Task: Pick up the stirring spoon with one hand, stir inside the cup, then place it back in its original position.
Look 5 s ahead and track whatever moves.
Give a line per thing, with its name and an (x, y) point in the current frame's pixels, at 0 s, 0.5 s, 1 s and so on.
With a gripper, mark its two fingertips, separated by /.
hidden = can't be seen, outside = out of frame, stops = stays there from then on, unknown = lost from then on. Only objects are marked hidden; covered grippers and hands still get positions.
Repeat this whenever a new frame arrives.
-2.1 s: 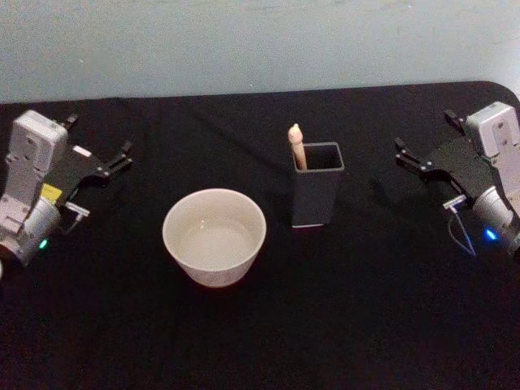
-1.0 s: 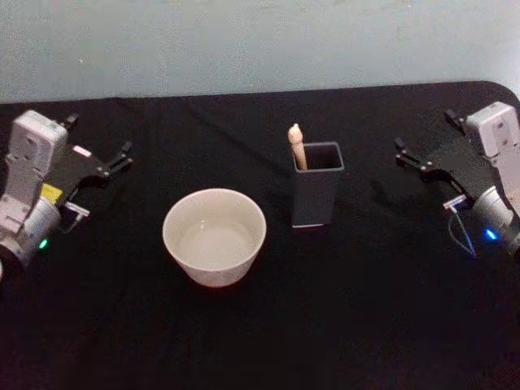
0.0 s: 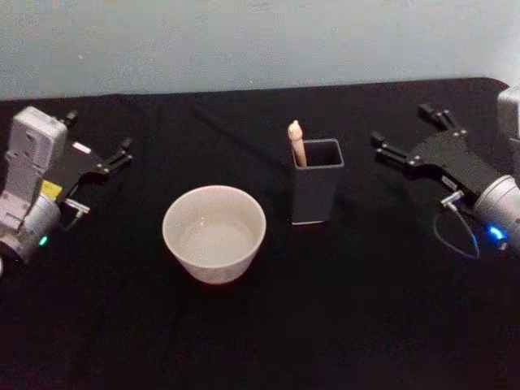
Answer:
spoon with beige handle: (301, 164) (301, 164) (301, 164) (301, 164) (301, 164) (301, 164) (303, 163) (305, 163) (305, 155) (301, 140) (294, 123)
robot's right gripper: (375, 134)/(421, 108) (321, 158)/(360, 128) (286, 153)/(323, 122) (277, 145)/(314, 115) (274, 144)/(312, 113) (277, 141)/(308, 115) (286, 133)/(300, 122) (290, 132)/(297, 126) (287, 123)/(294, 118) (298, 92)/(306, 86) (308, 58)/(316, 51)

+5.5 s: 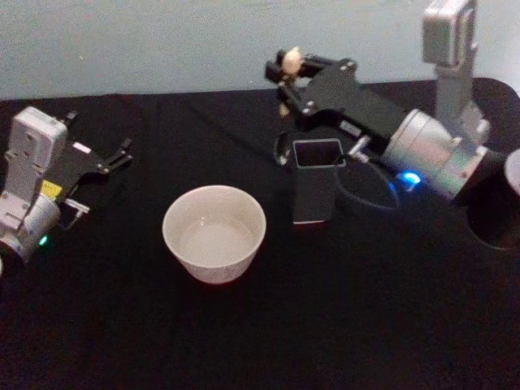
spoon with beige handle: (287, 106) (245, 146) (222, 175) (214, 190) (214, 196) (217, 198) (222, 200) (230, 201) (237, 202) (235, 217) (219, 222)
robot's right gripper: (270, 64)/(278, 56) (224, 111)/(231, 103) (205, 142)/(212, 134) (198, 159)/(203, 151) (200, 164)/(206, 157) (202, 166)/(208, 159) (208, 166)/(214, 159) (219, 164)/(225, 157) (224, 168)/(230, 161) (221, 184)/(226, 176) (201, 195)/(206, 186)

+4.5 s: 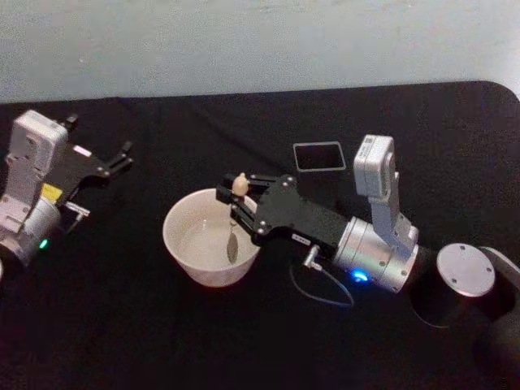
spoon with beige handle: (235, 217) (219, 222) (212, 208) (216, 198) (231, 195) (238, 205) (223, 221) (207, 222) (212, 210) (220, 199) (233, 196)
robot's right gripper: (221, 184)/(226, 176) (201, 195)/(206, 186) (188, 182)/(194, 174) (200, 166)/(206, 158) (219, 163)/(225, 155) (225, 176)/(231, 168) (206, 195)/(212, 186) (184, 192)/(189, 183) (188, 175)/(194, 166) (206, 166)/(212, 159) (223, 164)/(229, 156)

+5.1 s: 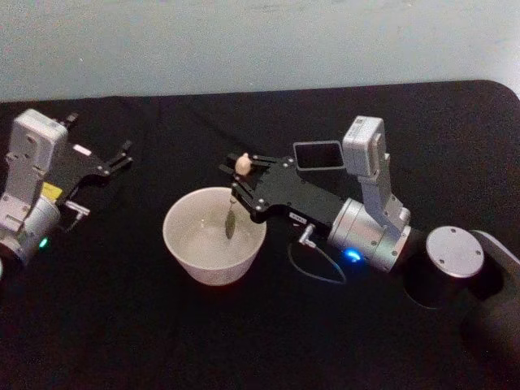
spoon with beige handle: (236, 195) (232, 206) (229, 218) (214, 214) (206, 202) (218, 189) (229, 189) (228, 190) (229, 175) (235, 150) (259, 121)
robot's right gripper: (224, 163)/(230, 156) (229, 174)/(235, 166) (219, 191)/(225, 182) (195, 190)/(201, 181) (187, 174)/(193, 166) (209, 155)/(215, 148) (219, 155)/(225, 148) (216, 159)/(223, 151) (217, 142)/(223, 134) (222, 116)/(229, 108) (252, 78)/(259, 70)

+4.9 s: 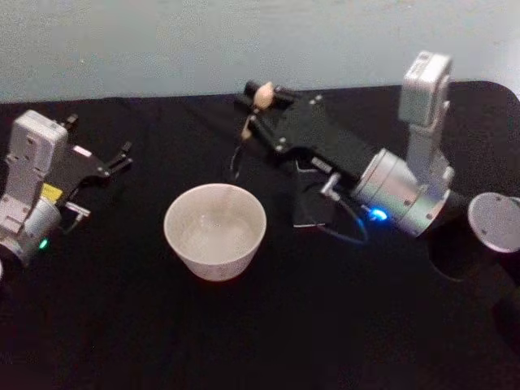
spoon with beige handle: (248, 131) (303, 82) (329, 98) (329, 120) (323, 143) (317, 161) (315, 170) (313, 175) (309, 178) stops
robot's right gripper: (241, 90)/(249, 82) (302, 41)/(311, 34) (329, 62)/(338, 56) (331, 78)/(339, 72) (319, 108)/(328, 102) (310, 131)/(318, 125) (308, 138)/(315, 132) (306, 138)/(317, 131) (294, 145)/(326, 122) (289, 149)/(332, 119) (287, 121)/(331, 87)

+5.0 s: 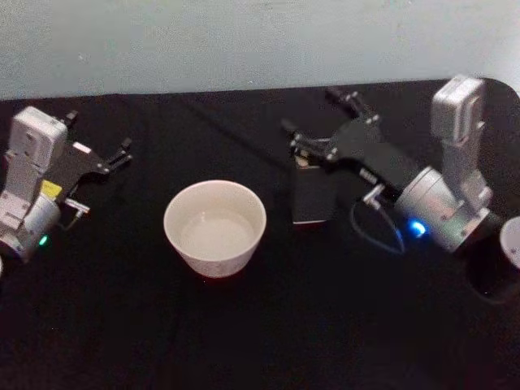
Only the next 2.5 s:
robot's right gripper: (287, 121)/(331, 87) (353, 90)/(404, 69) (355, 135)/(402, 117) stops

